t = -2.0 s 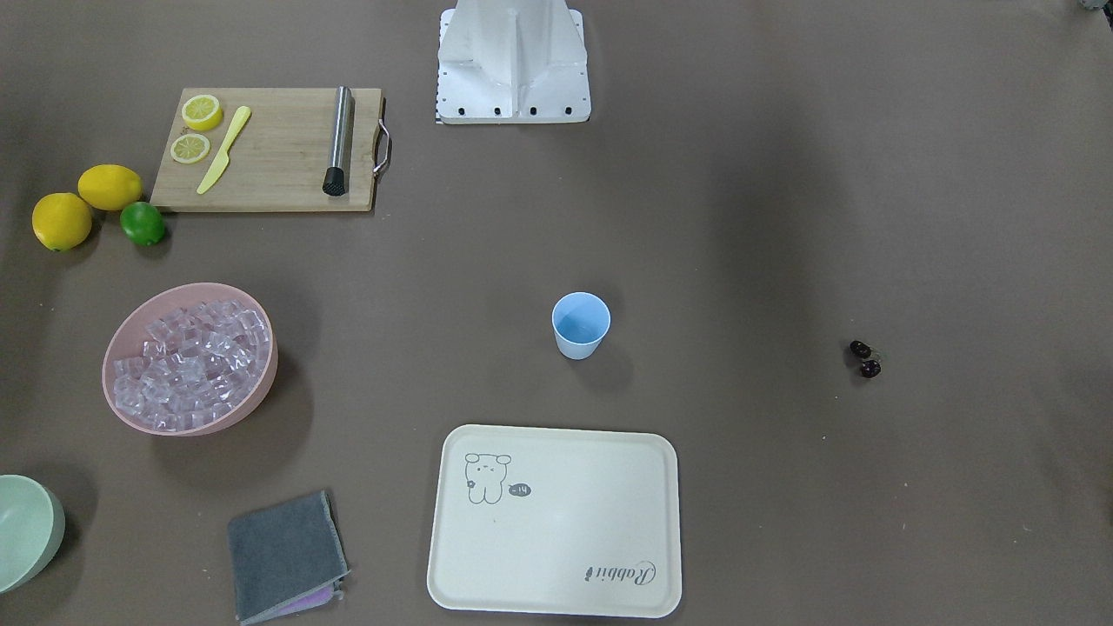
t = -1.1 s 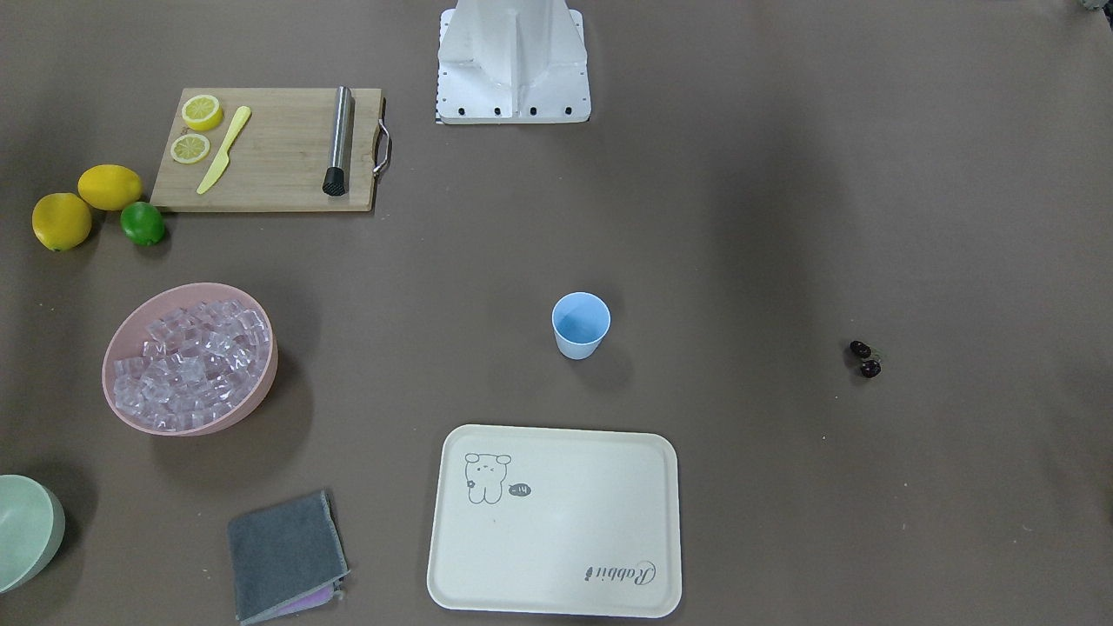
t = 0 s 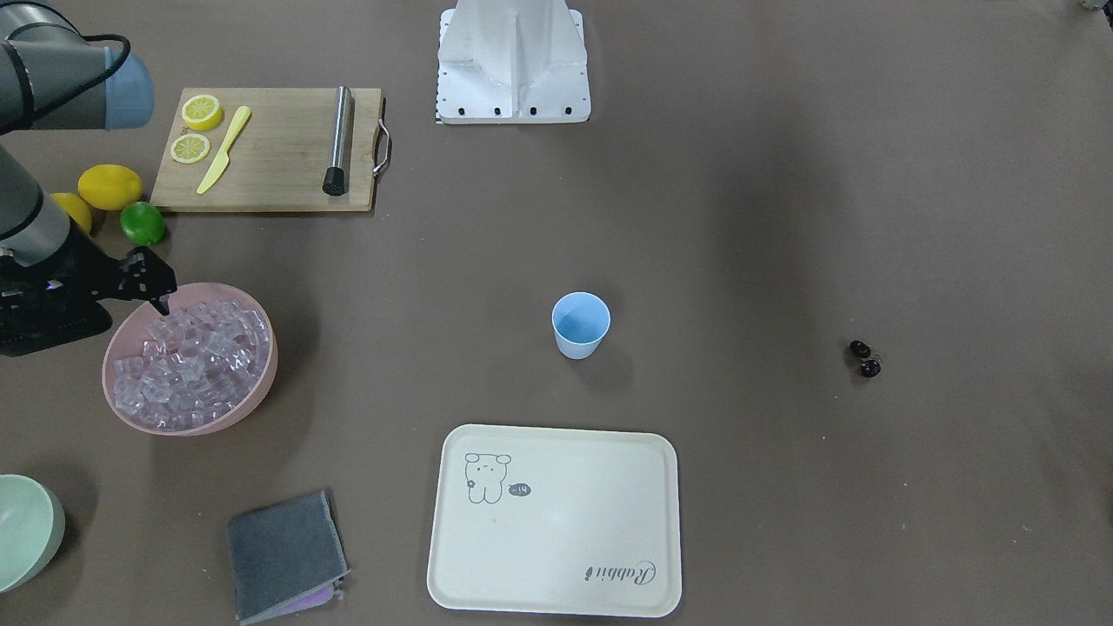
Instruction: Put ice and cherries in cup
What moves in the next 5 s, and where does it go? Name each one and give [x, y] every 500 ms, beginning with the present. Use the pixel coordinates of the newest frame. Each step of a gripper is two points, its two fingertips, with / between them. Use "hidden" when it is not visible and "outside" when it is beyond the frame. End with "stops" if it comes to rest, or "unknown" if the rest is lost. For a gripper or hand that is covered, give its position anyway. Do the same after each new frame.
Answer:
clear ice cube: [212, 343] [212, 343] [212, 343] [212, 343] [213, 338] [214, 327] hidden hidden [586, 303] hidden hidden
robot's right gripper: [159, 308]/[77, 331] [202, 326]/[132, 332] [233, 334]/[173, 333] [235, 335]/[192, 335] [229, 338]/[209, 338] [225, 329]/[206, 330] [342, 291]/[323, 290] [522, 271]/[504, 268] [586, 284]/[567, 279] [591, 281]/[537, 269] [416, 287]/[346, 282]

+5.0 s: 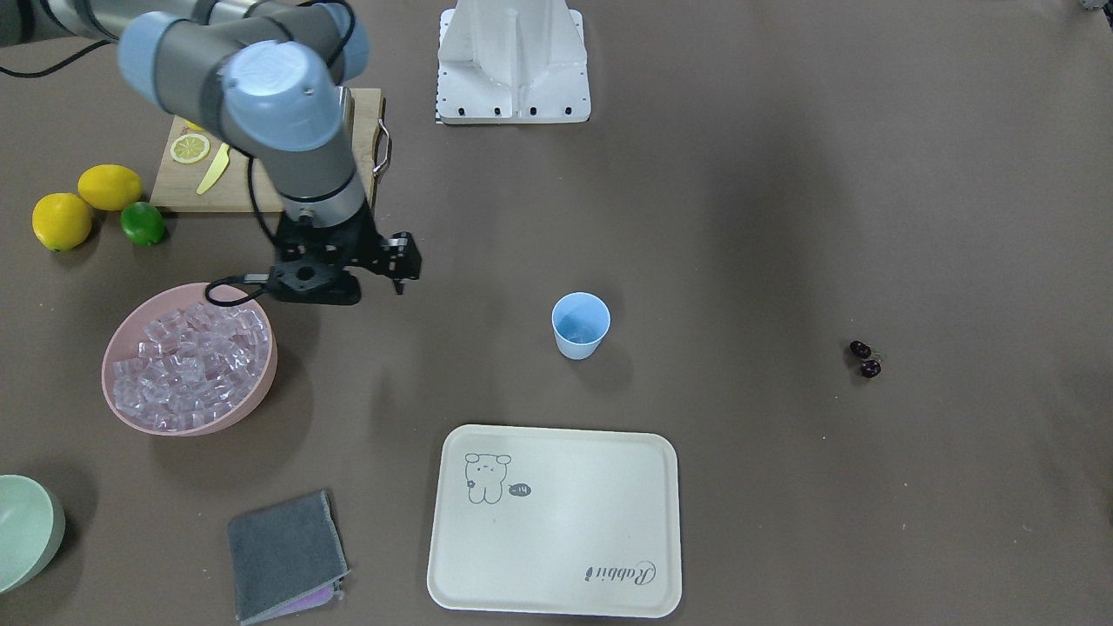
robot's right gripper: [397, 289]/[327, 285] [253, 309]/[179, 312] [223, 324]/[151, 335] [226, 337]/[171, 349] [251, 332]/[201, 348] [247, 335]/[205, 350] [244, 340]/[209, 352] [245, 344]/[216, 354] [251, 354]/[222, 364] [243, 361]/[226, 368] [272, 317]/[253, 321]

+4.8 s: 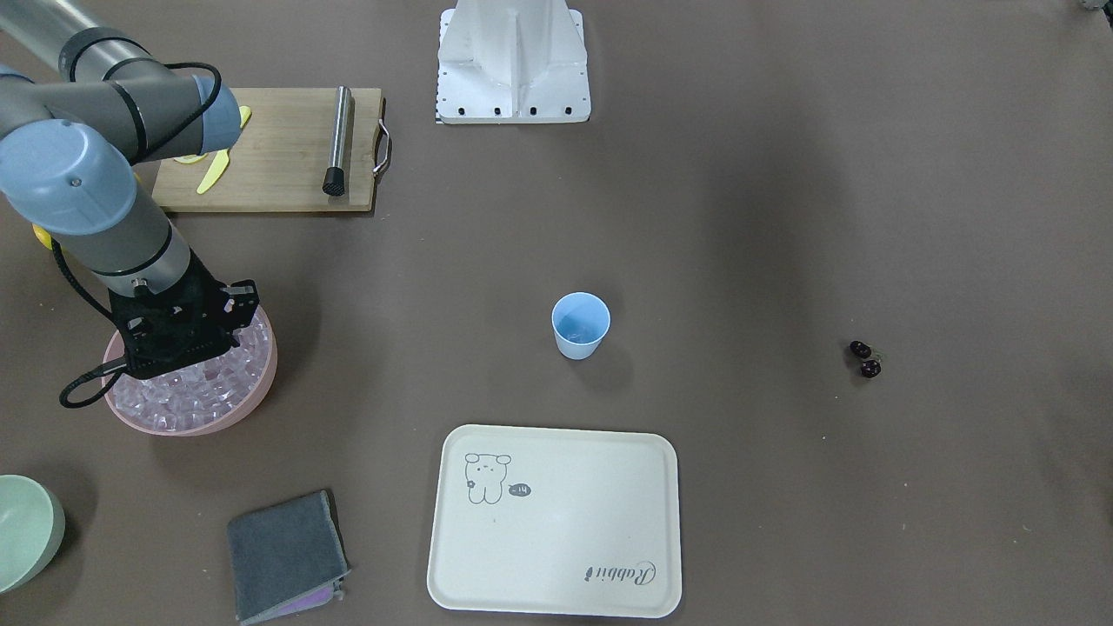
robot's right gripper: [235, 344]/[217, 350] [382, 293]/[364, 295] [566, 300]/[549, 297] [594, 304]/[575, 301] [554, 293]/[500, 287] [351, 294]/[279, 297] [232, 308]/[159, 318] [216, 336]/[153, 345] [214, 350]/[159, 357] [220, 354]/[173, 360] [216, 359]/[175, 363]

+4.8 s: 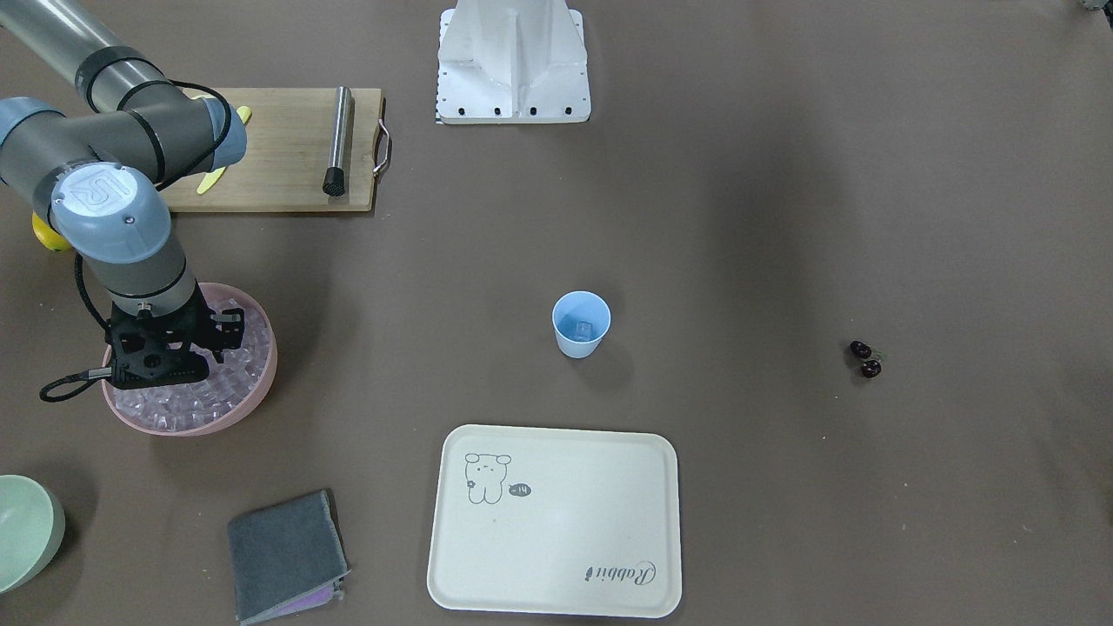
clear ice cube: hidden hidden hidden hidden hidden [566, 289] [569, 311] [572, 329] stops
robot's left gripper: outside outside outside outside outside outside outside outside outside outside/[1062, 254] [1050, 333]/[976, 314]
robot's right gripper: [219, 357]/[173, 362] [214, 360]/[178, 363] [210, 365]/[191, 367] [257, 323]/[238, 324] [494, 281]/[476, 280] [576, 279]/[560, 277] [587, 280]/[566, 277] [598, 280]/[529, 272] [353, 310]/[274, 313] outside outside

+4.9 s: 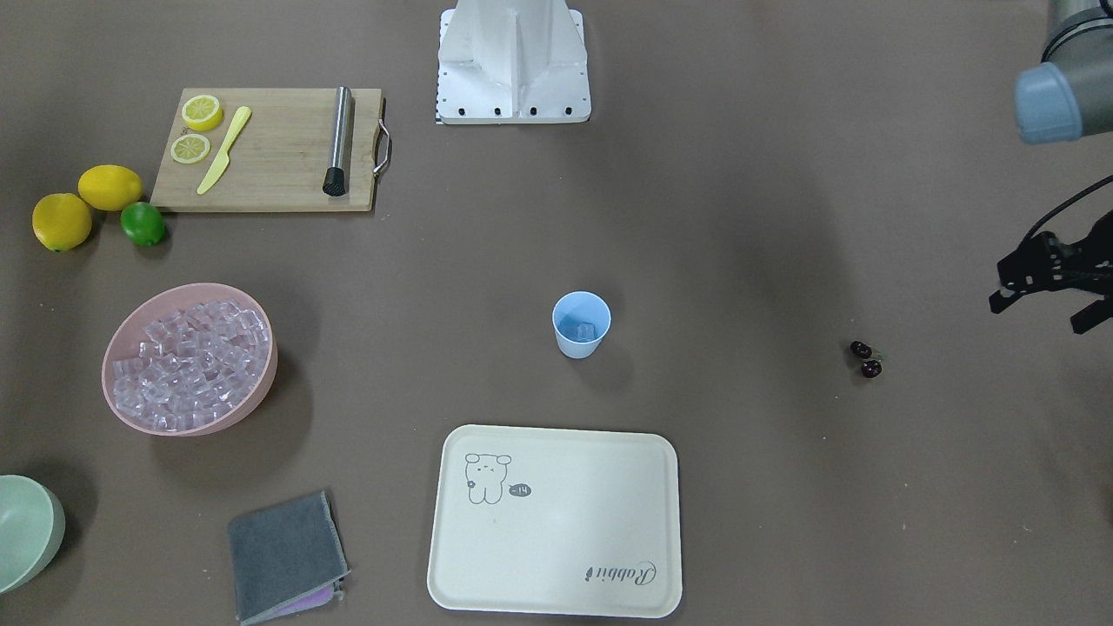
pair of dark cherries: [864, 358] [864, 358] [864, 358] [864, 358] [848, 361] [831, 363] [792, 361] [694, 347] [595, 333] [577, 330] [577, 330]
robot's left gripper: [1072, 324]/[997, 305] [995, 349]/[923, 332] [956, 377]/[892, 371] [909, 380]/[852, 378] [897, 370]/[857, 369] [864, 361]/[849, 360] [800, 375]/[784, 375] [647, 333]/[630, 335] [601, 301]/[580, 303] [686, 296]/[626, 306] [989, 333]/[926, 339]

